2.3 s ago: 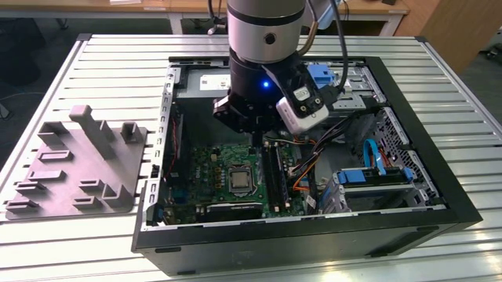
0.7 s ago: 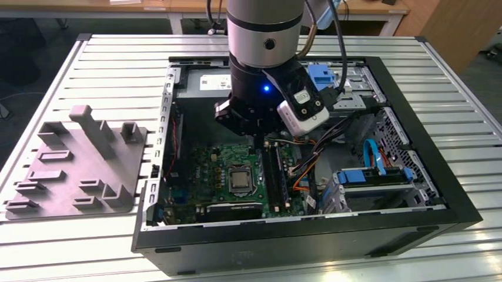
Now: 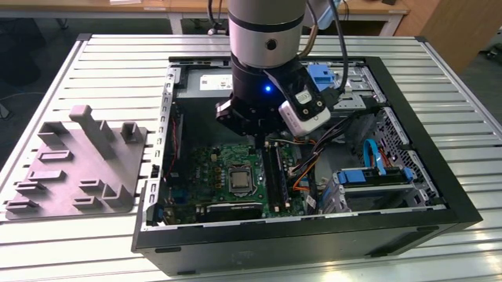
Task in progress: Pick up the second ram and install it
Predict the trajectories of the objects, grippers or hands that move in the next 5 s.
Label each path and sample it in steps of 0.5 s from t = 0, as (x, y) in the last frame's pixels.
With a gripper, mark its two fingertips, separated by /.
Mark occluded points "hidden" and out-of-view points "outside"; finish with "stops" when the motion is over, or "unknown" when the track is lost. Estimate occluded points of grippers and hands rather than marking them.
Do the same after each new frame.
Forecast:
RAM stick: (260, 151) (267, 152) (271, 153) (274, 156) (274, 156) (274, 156) (276, 157) (281, 158) (282, 161) (282, 164) (281, 166)
gripper: (262, 148)/(260, 148) (267, 148)/(266, 149) (272, 149)/(271, 149) (273, 151)/(271, 151) (273, 151)/(271, 151) (273, 151)/(271, 151) (274, 152)/(273, 152) (280, 152)/(279, 152) (281, 153)/(280, 153) (281, 156)/(279, 156) (280, 159)/(279, 159)

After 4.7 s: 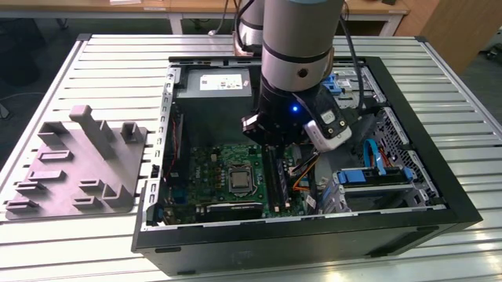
gripper: (280, 157)/(279, 157) (280, 160)/(279, 160) (279, 161)/(278, 161) (277, 163)/(276, 163) (277, 164)/(276, 164) (277, 164)/(276, 164) (276, 165)/(275, 165) stops

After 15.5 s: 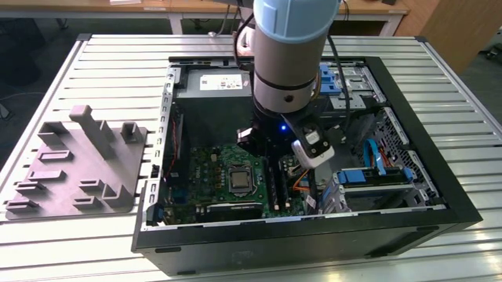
gripper: (276, 166)/(272, 166) (277, 164)/(272, 164) (277, 164)/(272, 164) (276, 164)/(273, 164) (275, 164)/(274, 164) (275, 164)/(274, 164) (275, 164)/(274, 164) (274, 162)/(274, 162) (274, 158)/(274, 158) (273, 154)/(273, 154) (273, 151)/(273, 151)

